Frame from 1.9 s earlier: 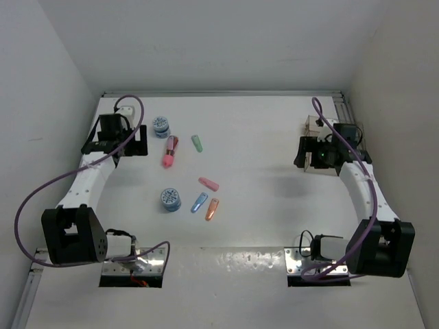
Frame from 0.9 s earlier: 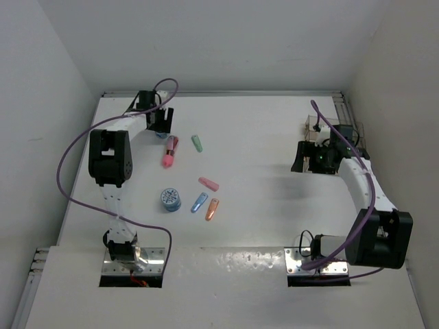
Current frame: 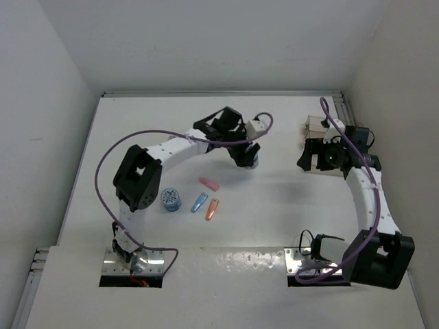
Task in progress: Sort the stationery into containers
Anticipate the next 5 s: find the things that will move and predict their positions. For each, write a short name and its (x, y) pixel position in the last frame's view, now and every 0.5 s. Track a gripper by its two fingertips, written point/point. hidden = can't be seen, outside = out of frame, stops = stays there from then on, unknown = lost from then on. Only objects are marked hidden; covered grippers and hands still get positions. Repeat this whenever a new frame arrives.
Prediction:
blue round jar: (251, 158) (251, 168) (251, 168) (251, 168) (256, 165) (284, 138) (320, 122) (323, 116) (319, 123) (319, 126) hidden
robot's left gripper: (245, 150)/(252, 163) (247, 157)/(257, 174) (174, 86)/(195, 97) (144, 120)/(164, 122) (145, 120)/(164, 121) (146, 116)/(165, 117) (147, 107)/(166, 109) (146, 107)/(165, 108) (140, 112)/(160, 115) (149, 150)/(160, 169) (169, 187)/(168, 211)
robot's right gripper: (298, 163)/(318, 161) (297, 165)/(317, 162) (260, 165)/(278, 155) (245, 167)/(263, 157) (250, 164)/(261, 158) (285, 128)/(299, 125) (319, 114)/(335, 115) (319, 112)/(334, 113) (314, 120)/(329, 122) (309, 114)/(329, 116) (296, 130)/(316, 131)

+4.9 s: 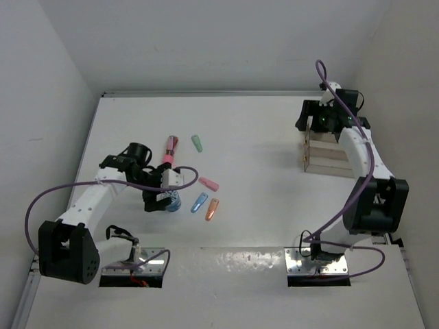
blue round jar: (171, 199) (171, 199) (196, 151) (240, 159) (253, 165) (254, 166) (254, 166) (254, 165) (278, 150) (325, 125) (339, 123)
robot's left gripper: (166, 185)/(166, 209) (174, 187)/(173, 210) (185, 156)/(186, 173) (248, 153)/(251, 166) (248, 148)/(257, 163) (160, 97)/(180, 107) (158, 123)/(176, 131) (157, 122)/(176, 130) (157, 120)/(176, 127) (170, 111)/(188, 120) (172, 112)/(190, 120)
robot's right gripper: (298, 124)/(318, 125) (294, 139)/(313, 141) (292, 145)/(310, 146) (296, 151)/(314, 148) (291, 152)/(309, 145) (250, 154)/(266, 143) (247, 164)/(263, 152) (251, 166)/(262, 158) (269, 154)/(281, 149) (324, 118)/(340, 117) (333, 120)/(349, 121)

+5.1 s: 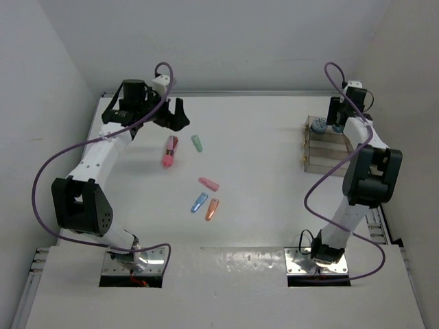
pink-capped clear tube: (170, 151) (170, 151) (170, 151) (170, 151) (171, 151) (173, 151) (191, 153) (201, 169) (205, 175) (206, 177) (227, 166)
robot's left gripper: (172, 113)/(190, 122) (171, 117)/(188, 125) (166, 121)/(184, 129) (148, 143)/(166, 150) (155, 151)/(173, 157) (167, 152)/(176, 155) (189, 156)/(193, 158) (200, 175)/(202, 176) (205, 178)/(207, 181) (206, 179)/(208, 181) (205, 174)/(208, 178)
robot's right gripper: (334, 120)/(349, 122) (334, 126)/(348, 128) (330, 122)/(350, 126) (303, 134)/(322, 136) (283, 160)/(302, 153) (277, 162)/(292, 145) (253, 155)/(262, 130) (226, 170)/(224, 146) (218, 182)/(209, 163) (211, 177)/(206, 167) (224, 166)/(220, 155)

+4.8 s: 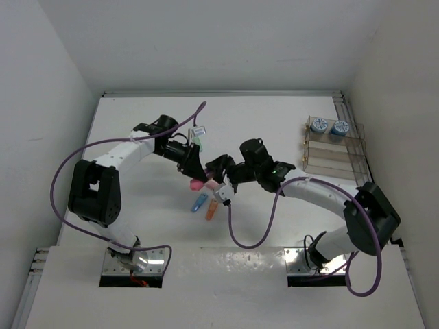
pink-capped clear tube: (206, 176) (260, 149) (303, 136) (324, 136) (329, 139) (326, 145) (326, 145) (326, 145) (326, 145) hidden (326, 145)
green mini cutter: (197, 143) (197, 143) (197, 143) (197, 143) (197, 143) (197, 143) (197, 143) hidden hidden (206, 147) (223, 157)
robot's left gripper: (206, 178)/(208, 181) (201, 165)/(205, 169) (199, 163)/(202, 167) (197, 165)/(201, 168) (197, 163)/(201, 167) (189, 159)/(199, 165) (171, 140)/(189, 149) (186, 139)/(206, 142) (192, 146)/(203, 147) (199, 149)/(203, 149) (222, 159)/(224, 160)
robot's right gripper: (212, 175)/(207, 165) (257, 147)/(257, 136) (311, 143)/(315, 132) (328, 140)/(331, 130) (333, 141)/(336, 131) (333, 141)/(339, 126) (318, 148)/(332, 140) (309, 164)/(323, 160) (308, 163)/(320, 162) (282, 154)/(291, 151) (251, 169)/(253, 152)

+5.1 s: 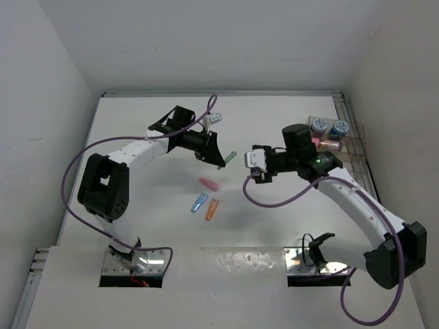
green mini cutter: (227, 160) (230, 167) (234, 170) (240, 169) hidden hidden hidden (322, 169) hidden (322, 169) (322, 169)
pink mini cutter: (209, 184) (209, 184) (209, 184) (209, 184) (209, 184) (209, 184) (209, 184) (209, 184) (209, 183) (230, 166) (259, 178)
robot's left gripper: (223, 163)/(225, 164) (228, 169)/(230, 171) (230, 173)/(232, 174) (224, 168)/(232, 174) (197, 154)/(209, 160) (188, 156)/(201, 165) (197, 162)/(201, 178) (209, 174)/(207, 189) (211, 179)/(208, 187) (221, 168)/(219, 174) (248, 183)/(245, 189)
robot's right gripper: (247, 175)/(246, 158) (241, 179)/(235, 164) (236, 171)/(234, 166) (251, 164)/(251, 162) (317, 158)/(317, 156) (326, 157)/(326, 152) (324, 163)/(326, 150) (310, 170)/(316, 158) (305, 171)/(312, 160) (285, 166)/(290, 161) (259, 168)/(262, 168)

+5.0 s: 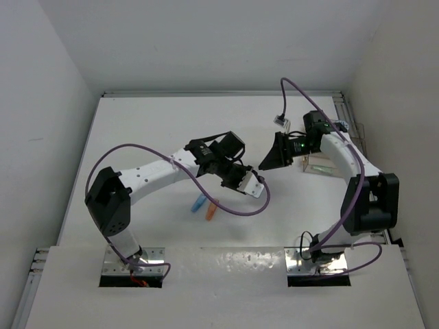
pink mini cutter: (259, 178) (261, 178) (265, 176) (284, 167) (322, 151) (333, 162) (339, 169) stops
blue mini cutter: (199, 202) (199, 202) (199, 202) (199, 202) (199, 202) (199, 202) (199, 202) (199, 202) (203, 192) (226, 190) (236, 190)
robot's left gripper: (248, 183)/(245, 189) (248, 181)/(245, 187) (253, 179)/(250, 185) (255, 164)/(247, 188) (203, 161)/(214, 180) (187, 168)/(204, 179) (189, 184)/(203, 194) (193, 194)/(205, 202) (204, 187)/(208, 190) (233, 177)/(236, 178) (240, 187)/(243, 188)
robot's right gripper: (259, 167)/(262, 168) (258, 180)/(260, 181) (257, 185)/(259, 185) (263, 183)/(263, 183) (327, 154)/(328, 153) (337, 159)/(340, 153) (333, 162)/(340, 152) (328, 163)/(336, 153) (316, 164)/(325, 155) (273, 181)/(275, 165) (241, 201)/(234, 190)

